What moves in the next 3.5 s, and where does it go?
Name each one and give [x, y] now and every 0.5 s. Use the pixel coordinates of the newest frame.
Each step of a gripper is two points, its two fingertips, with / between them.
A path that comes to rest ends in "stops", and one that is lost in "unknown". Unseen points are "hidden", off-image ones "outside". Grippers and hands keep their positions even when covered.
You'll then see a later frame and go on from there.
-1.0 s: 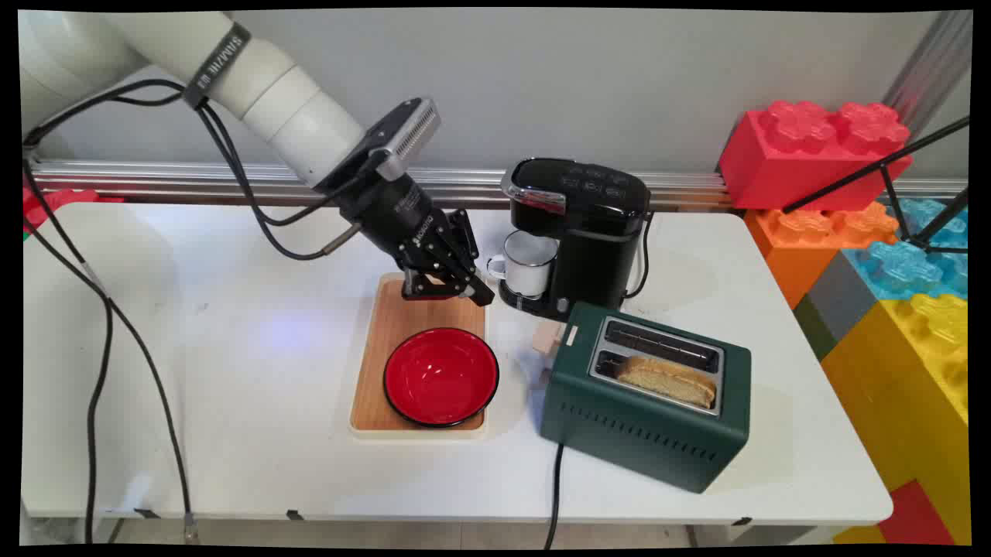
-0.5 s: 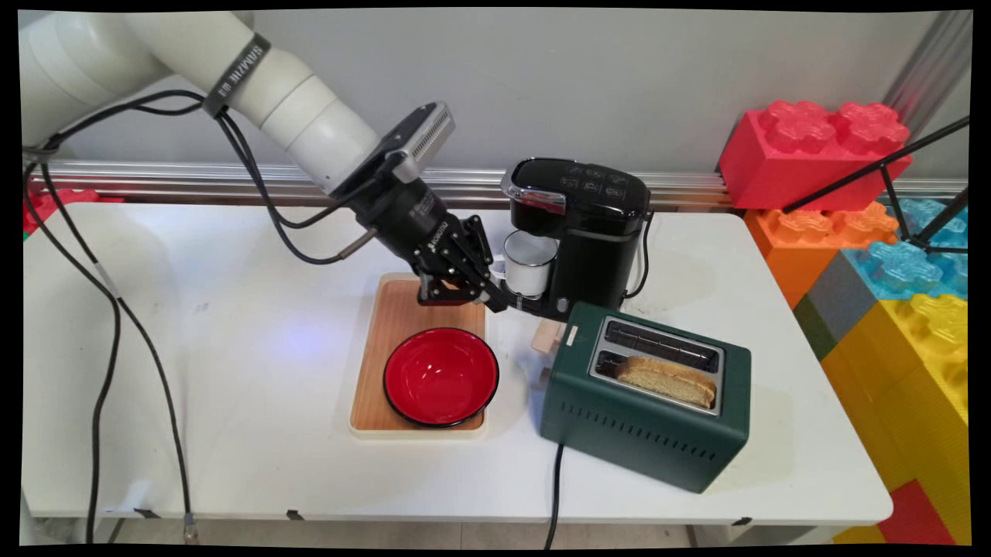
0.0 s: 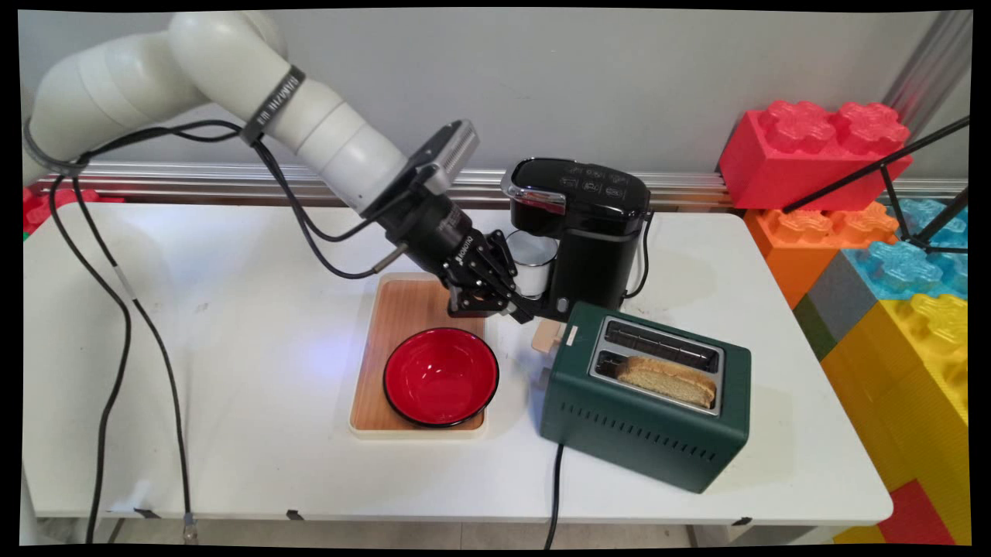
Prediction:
wooden toaster lever: [547, 336] [547, 337] [547, 339] [545, 347] [545, 354] [544, 359] stops
black robot gripper: [523, 320]/[531, 313] [533, 330]/[540, 322] [542, 339]/[550, 331] [545, 346]/[553, 338] [547, 352]/[555, 345] [548, 357]/[556, 350] [549, 363]/[557, 356] [550, 365]/[557, 357]

